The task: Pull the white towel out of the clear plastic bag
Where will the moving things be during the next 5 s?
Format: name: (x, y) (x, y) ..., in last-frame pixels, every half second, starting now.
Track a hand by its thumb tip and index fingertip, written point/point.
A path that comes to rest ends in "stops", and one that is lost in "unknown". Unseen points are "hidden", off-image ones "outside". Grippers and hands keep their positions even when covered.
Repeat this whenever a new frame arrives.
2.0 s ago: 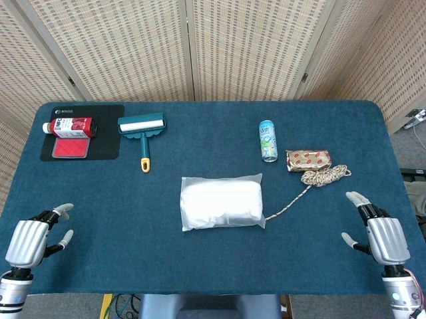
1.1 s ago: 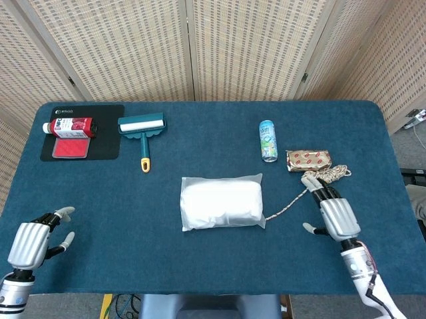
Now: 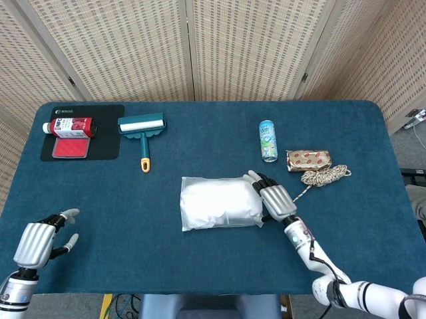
white towel: (221, 203) (220, 203) (218, 200) (219, 195) (220, 193) (216, 192) (210, 194) (204, 197) (199, 200) stops
clear plastic bag: (222, 203) (220, 202) (219, 199) (221, 194) (223, 192) (219, 191) (213, 194) (206, 197) (201, 201) stops
left hand: (77, 235)/(79, 211) (78, 237)/(80, 213) (77, 236)/(79, 213) (81, 234)/(84, 211) (93, 224)/(97, 201) (116, 214)/(118, 192) (137, 214)/(139, 190) (152, 218)/(156, 193) (157, 224)/(160, 193) (157, 226)/(162, 197) (159, 223)/(163, 201)
right hand: (260, 220)/(244, 175) (250, 211)/(240, 171) (249, 206)/(240, 181) (251, 203)/(242, 180) (258, 201)/(250, 176) (257, 201)/(249, 177) (253, 202)/(243, 178) (247, 202)/(237, 180) (241, 204)/(229, 183) stops

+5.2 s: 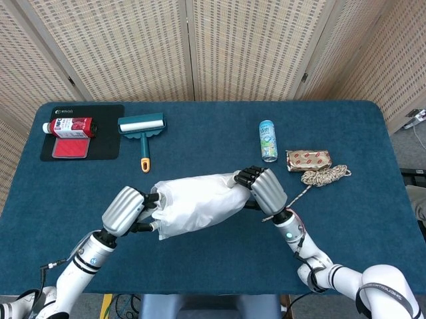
white towel: (199, 204) (202, 201) (200, 205) (188, 219) (187, 219) (187, 220) (187, 220) (186, 219) (182, 215) (175, 210) (170, 208)
clear plastic bag: (202, 204) (212, 200) (214, 204) (199, 218) (198, 219) (198, 219) (198, 219) (199, 218) (212, 212) (242, 203) (267, 199)
left hand: (160, 223)/(163, 203) (152, 216)/(154, 201) (146, 215)/(146, 202) (147, 221)/(150, 207) (146, 222)/(148, 208) (146, 222)/(148, 209) (146, 223)/(148, 210) (144, 222)/(146, 209) (136, 218)/(138, 205) (128, 214)/(129, 201) (124, 213)/(124, 200)
right hand: (240, 204)/(229, 185) (250, 201)/(241, 181) (252, 205)/(239, 171) (253, 201)/(243, 167) (251, 200)/(242, 179) (244, 202)/(237, 188) (238, 205)/(231, 193) (236, 204)/(229, 194) (251, 199)/(244, 189) (284, 193)/(278, 181) (311, 191)/(305, 179)

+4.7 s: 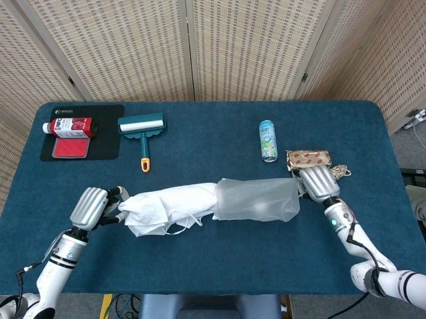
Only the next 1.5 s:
clear plastic bag: (257, 199) (274, 199) (274, 204) (274, 207)
left hand: (126, 213)/(127, 200) (122, 213)/(122, 201) (112, 221)/(115, 185) (94, 224)/(96, 181)
right hand: (300, 191)/(294, 179) (318, 191)/(313, 179) (324, 195)/(318, 160) (344, 204)/(341, 158)

